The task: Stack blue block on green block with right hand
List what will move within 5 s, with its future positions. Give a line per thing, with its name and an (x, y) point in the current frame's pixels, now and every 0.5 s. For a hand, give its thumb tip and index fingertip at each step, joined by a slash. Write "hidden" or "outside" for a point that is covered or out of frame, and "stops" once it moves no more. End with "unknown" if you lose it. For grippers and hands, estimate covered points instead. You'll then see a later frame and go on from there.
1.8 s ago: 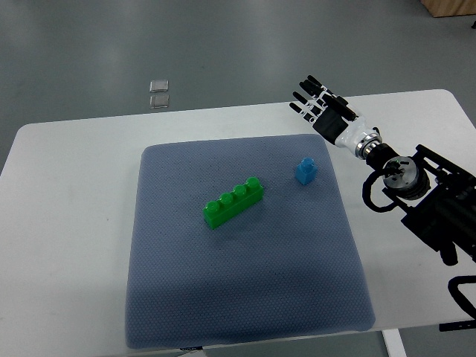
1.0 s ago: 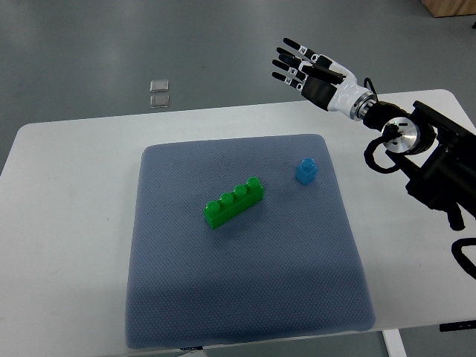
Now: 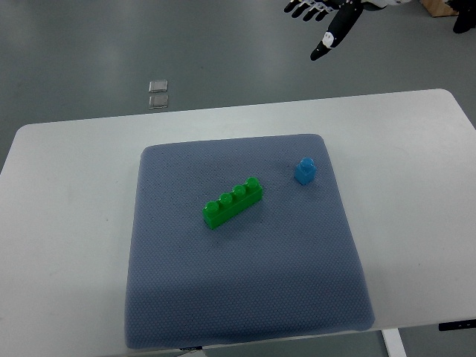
small blue block: (306, 171) (306, 171) (306, 171) (306, 171) (306, 171) (306, 171) (306, 171) (306, 171) (306, 171) (306, 172) (297, 157)
black and white robot hand: (312, 58)/(286, 10) (363, 87)/(310, 59) (342, 126)/(298, 95) (324, 160)/(288, 126) (320, 176)/(287, 142) (316, 183)/(285, 153) (312, 183)/(283, 160) (314, 181)/(286, 161) (312, 180)/(290, 167) (309, 179)/(293, 171) (301, 164)/(285, 157)

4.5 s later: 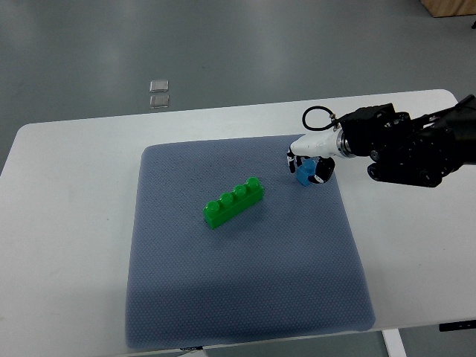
small blue block: (306, 172) (297, 157) (289, 143) (280, 128) (260, 147) (240, 166) (230, 178) (235, 179) (240, 180) stops
black and white robot hand: (309, 178)/(293, 171) (301, 164)/(285, 157) (292, 149)/(276, 143) (283, 135)/(268, 129) (263, 153)/(248, 148) (242, 172)/(228, 168) (232, 183)/(218, 180) (237, 184)/(223, 181) (242, 185)/(228, 181) (245, 187)/(232, 183) (243, 189)/(230, 185)

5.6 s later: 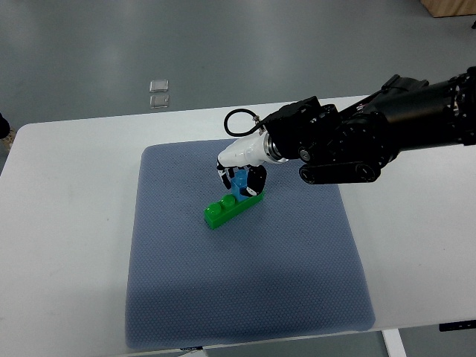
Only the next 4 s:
black and white robot hand: (242, 191)/(228, 187) (242, 192)/(228, 188) (242, 193)/(228, 188) (242, 194)/(229, 189) (244, 198)/(223, 186) (238, 200)/(200, 170) (194, 148)/(168, 99) (226, 85)/(212, 51) (258, 48)/(251, 27)

